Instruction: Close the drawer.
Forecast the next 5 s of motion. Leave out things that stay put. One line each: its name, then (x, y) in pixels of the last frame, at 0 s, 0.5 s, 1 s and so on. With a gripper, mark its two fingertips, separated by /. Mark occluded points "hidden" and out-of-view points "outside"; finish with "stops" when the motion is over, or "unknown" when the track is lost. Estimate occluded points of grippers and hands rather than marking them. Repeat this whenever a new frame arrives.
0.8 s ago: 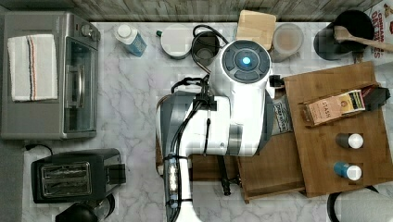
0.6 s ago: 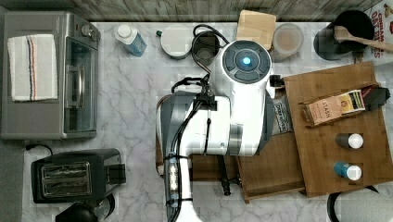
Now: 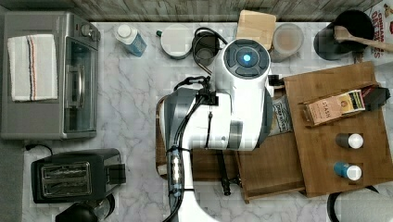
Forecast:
wooden drawer with black handle: (272, 142) (272, 142) (272, 142) (272, 142) (272, 142) (274, 141) (279, 140) (295, 137) (319, 132) (325, 131) (325, 131)
gray bag of chips: (266, 119) (266, 119) (266, 119) (266, 119) (266, 119) (268, 119) (274, 118) (283, 117) hidden hidden hidden
gripper: (223, 105)/(218, 101) (210, 105)/(205, 103) (196, 112)/(191, 113) (203, 129)/(197, 130) (202, 148)/(197, 149) (208, 158)/(204, 159) (220, 148)/(216, 150) (239, 144)/(235, 146) (267, 138)/(263, 140) (275, 136)/(270, 138) (275, 136)/(270, 138)

